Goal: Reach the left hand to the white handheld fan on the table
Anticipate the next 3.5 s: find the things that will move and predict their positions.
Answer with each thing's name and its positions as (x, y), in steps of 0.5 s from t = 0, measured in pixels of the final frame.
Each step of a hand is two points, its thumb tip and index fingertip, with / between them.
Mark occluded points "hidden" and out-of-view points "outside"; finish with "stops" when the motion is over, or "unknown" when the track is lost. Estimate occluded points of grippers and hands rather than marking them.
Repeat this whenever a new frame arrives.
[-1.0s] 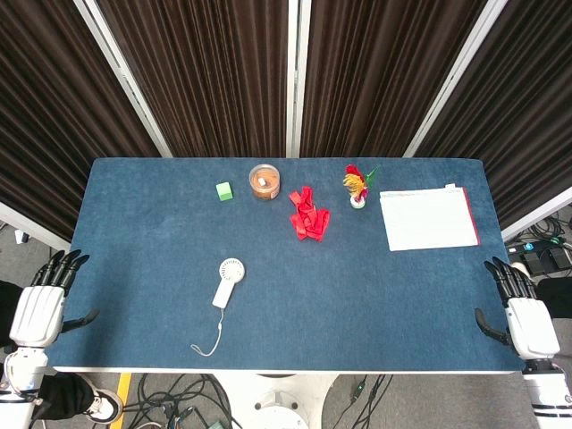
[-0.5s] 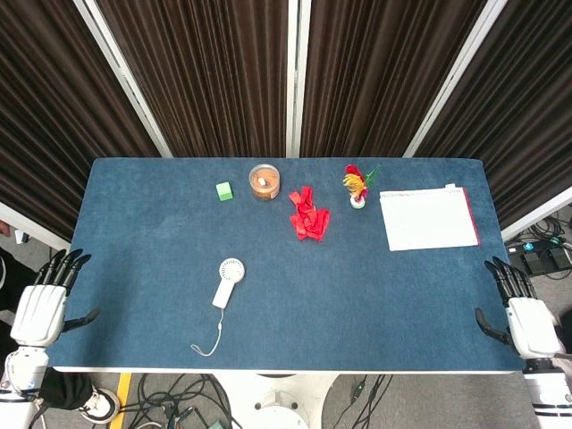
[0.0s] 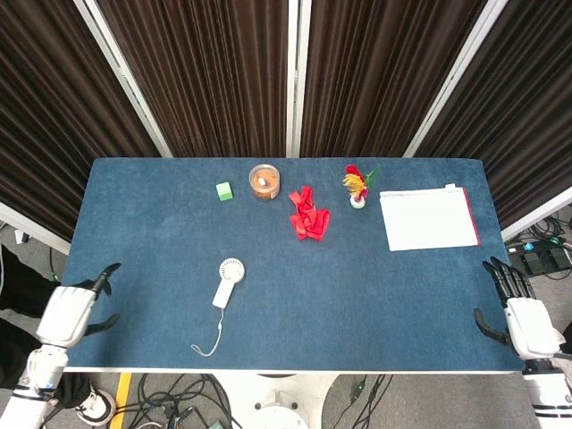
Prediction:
left robot hand: (118, 316)/(121, 264) (170, 315)/(186, 282) (191, 322)/(210, 291) (200, 318)/(220, 289) (205, 313)/(225, 284) stops

